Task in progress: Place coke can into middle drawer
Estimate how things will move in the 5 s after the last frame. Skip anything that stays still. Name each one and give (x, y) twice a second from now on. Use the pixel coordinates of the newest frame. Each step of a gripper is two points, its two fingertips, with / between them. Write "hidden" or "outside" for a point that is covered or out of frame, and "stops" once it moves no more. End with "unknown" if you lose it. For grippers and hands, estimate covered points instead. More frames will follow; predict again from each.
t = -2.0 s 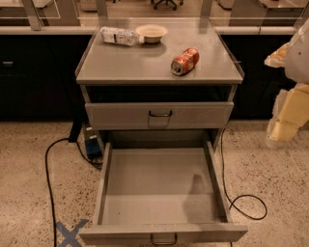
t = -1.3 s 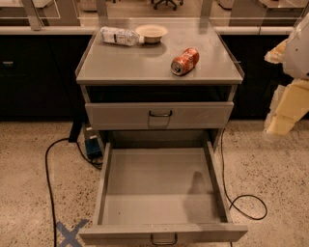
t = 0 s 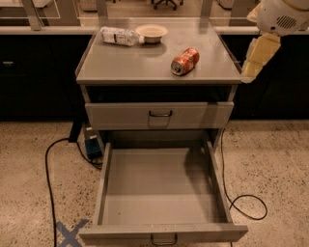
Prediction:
white gripper with yellow fingers: (246, 80)/(248, 18) (237, 71)/(240, 10) (225, 59)/(228, 4) (207, 62)/(204, 9) (197, 66)/(190, 14) (199, 69)/(195, 19) (205, 76)/(206, 30) (199, 84)/(200, 40) (194, 86)/(194, 42) (187, 84)/(188, 39) (185, 83)/(185, 39)

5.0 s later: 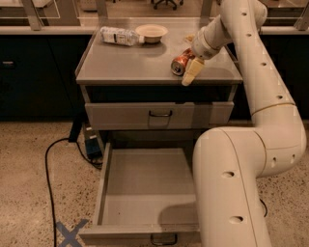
red coke can: (185, 62) (185, 62) (186, 63) (193, 57) (193, 55) (189, 55) (181, 57) (177, 60) (173, 63) (171, 74) (162, 96)
white gripper with yellow fingers: (185, 83)/(185, 39) (184, 80)/(183, 45) (183, 79)/(180, 51) (184, 66)/(183, 46) (182, 61)/(182, 44) (178, 59)/(179, 43) (172, 61)/(172, 44) (169, 63)/(170, 45) (166, 65)/(168, 45) (166, 73)/(169, 55) (156, 94)/(160, 78)

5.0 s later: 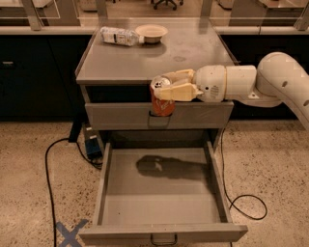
red coke can: (162, 96) (161, 99) (160, 117) (160, 149) (164, 171) (162, 172) (158, 175) (158, 182) (159, 188) (157, 189) (154, 187)
white gripper with yellow fingers: (156, 94)/(160, 78) (154, 96)/(158, 81) (154, 114)/(158, 99) (156, 147)/(159, 133) (160, 168)/(163, 155) (158, 169)/(162, 156) (153, 173)/(157, 161) (152, 180)/(156, 169) (154, 186)/(157, 176) (150, 186)/(155, 176) (147, 184)/(152, 174)

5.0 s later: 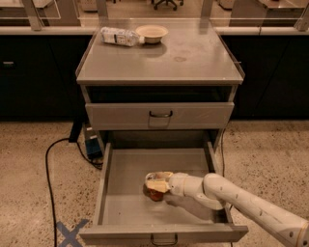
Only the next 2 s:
red coke can: (154, 187) (154, 189) (154, 189) (156, 191) (160, 201)
white gripper with yellow fingers: (147, 184)/(152, 174) (146, 185)/(151, 175) (146, 185)/(151, 176) (145, 185)/(155, 174) (144, 188)/(166, 171)

